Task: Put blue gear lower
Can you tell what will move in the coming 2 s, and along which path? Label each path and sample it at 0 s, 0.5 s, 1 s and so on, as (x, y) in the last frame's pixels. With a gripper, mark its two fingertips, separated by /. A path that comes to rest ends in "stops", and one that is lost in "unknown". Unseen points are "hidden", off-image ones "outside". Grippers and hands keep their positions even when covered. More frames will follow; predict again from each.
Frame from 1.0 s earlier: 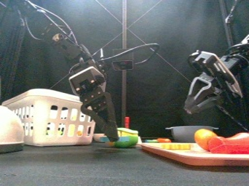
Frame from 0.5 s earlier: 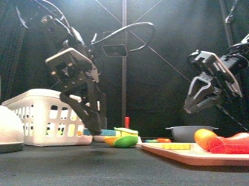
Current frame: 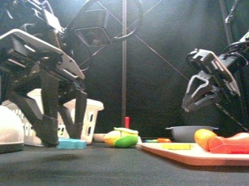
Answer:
blue gear: (65, 143) (58, 147) (51, 151) (49, 154) (49, 155)
left gripper: (52, 146)/(75, 141) (44, 151)/(70, 145) (36, 156)/(65, 149) (32, 155)/(65, 150) (36, 142)/(68, 142)

